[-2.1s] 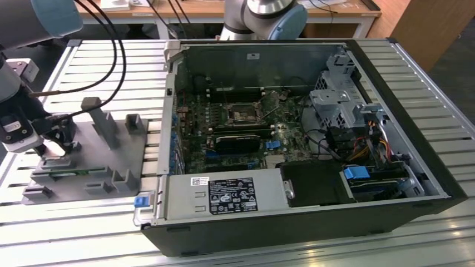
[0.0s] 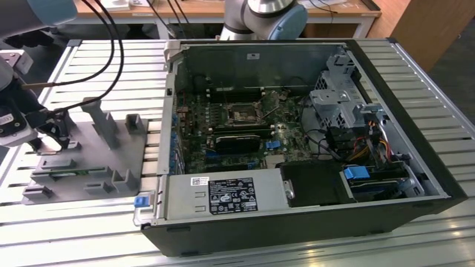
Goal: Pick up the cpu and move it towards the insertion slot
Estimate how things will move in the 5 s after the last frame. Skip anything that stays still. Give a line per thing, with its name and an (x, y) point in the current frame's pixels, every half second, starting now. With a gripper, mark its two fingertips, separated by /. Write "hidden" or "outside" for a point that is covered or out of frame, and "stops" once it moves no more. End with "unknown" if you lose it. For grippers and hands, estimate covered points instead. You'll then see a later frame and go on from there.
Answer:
silver square CPU: (49, 144) (48, 143) (47, 141) (46, 141) (46, 140) (45, 140) (44, 139) (44, 138) stops
gripper: (67, 144)/(44, 145) (66, 143)/(44, 145) (65, 142)/(43, 144) (65, 142)/(42, 143) (64, 141)/(41, 143) (64, 141)/(41, 142) (64, 140)/(40, 141) (63, 139)/(40, 141) stops

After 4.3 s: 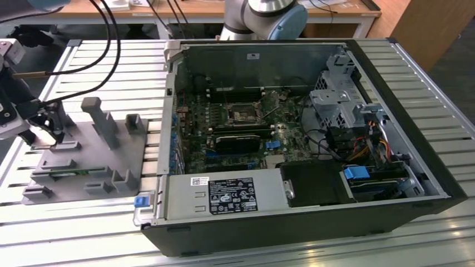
silver square CPU: (42, 137) (41, 136) (41, 136) (40, 135) (39, 134) (38, 133) (37, 132) (37, 132) stops
gripper: (62, 138)/(38, 140) (61, 137)/(38, 139) (61, 137)/(37, 138) (60, 136)/(36, 138) (60, 135)/(36, 137) (59, 135)/(35, 136) (58, 134)/(34, 135) (57, 133)/(33, 134) (57, 132)/(32, 133) stops

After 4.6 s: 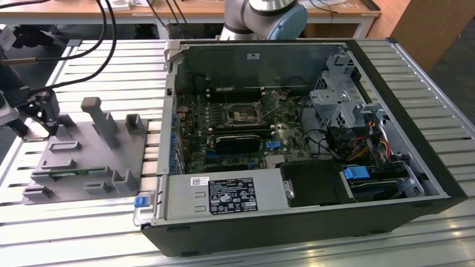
silver square CPU: (35, 130) (34, 129) (33, 128) (32, 127) (31, 126) (30, 125) (29, 124) (28, 123) stops
gripper: (56, 131)/(31, 132) (55, 130)/(30, 131) (54, 128)/(29, 130) (53, 127)/(28, 129) (52, 126)/(27, 128) (51, 125)/(26, 127) (50, 124)/(25, 126) (50, 123)/(24, 125) stops

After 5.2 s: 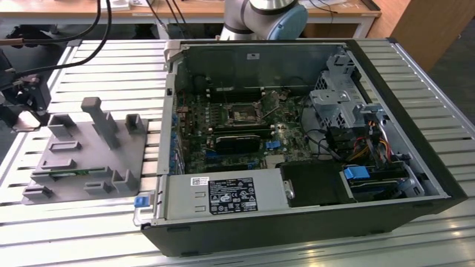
silver square CPU: (26, 120) (25, 119) (24, 118) (23, 117) (22, 116) (21, 115) (20, 114) (19, 113) (18, 112) stops
gripper: (47, 121)/(21, 122) (46, 120)/(20, 121) (45, 119)/(19, 120) (45, 118)/(18, 119) (44, 117)/(18, 118) (43, 116)/(17, 117) (42, 114)/(15, 115) (41, 113)/(14, 114) stops

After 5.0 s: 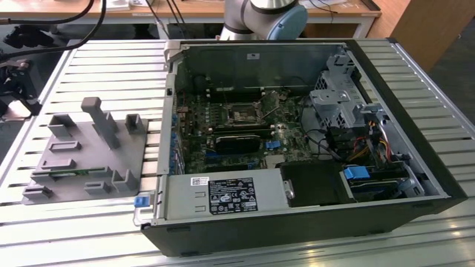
silver square CPU: (16, 110) (15, 109) (14, 108) (13, 107) (12, 106) (11, 105) (10, 104) (9, 103) stops
gripper: (39, 111)/(11, 112) (38, 110)/(11, 111) (37, 109)/(10, 110) (36, 108)/(8, 109) (36, 107)/(8, 108) (35, 106)/(7, 107) (34, 105)/(6, 106) (33, 104)/(5, 105) (32, 103)/(4, 104) stops

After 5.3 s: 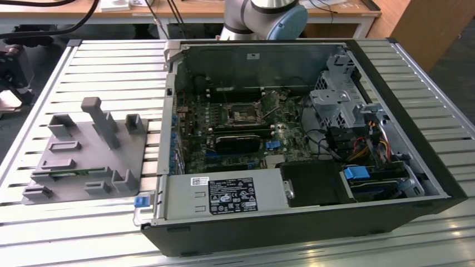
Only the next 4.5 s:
silver square CPU: (7, 100) (6, 99) (5, 99) (4, 98) (4, 97) (3, 96) (2, 93) (1, 91) (1, 89) (0, 86)
gripper: (30, 101)/(1, 102) (30, 100)/(1, 102) (30, 100)/(0, 101) (29, 99)/outside (28, 98)/outside (27, 97)/outside (26, 95)/outside (24, 93)/outside (21, 90)/outside (17, 86)/outside

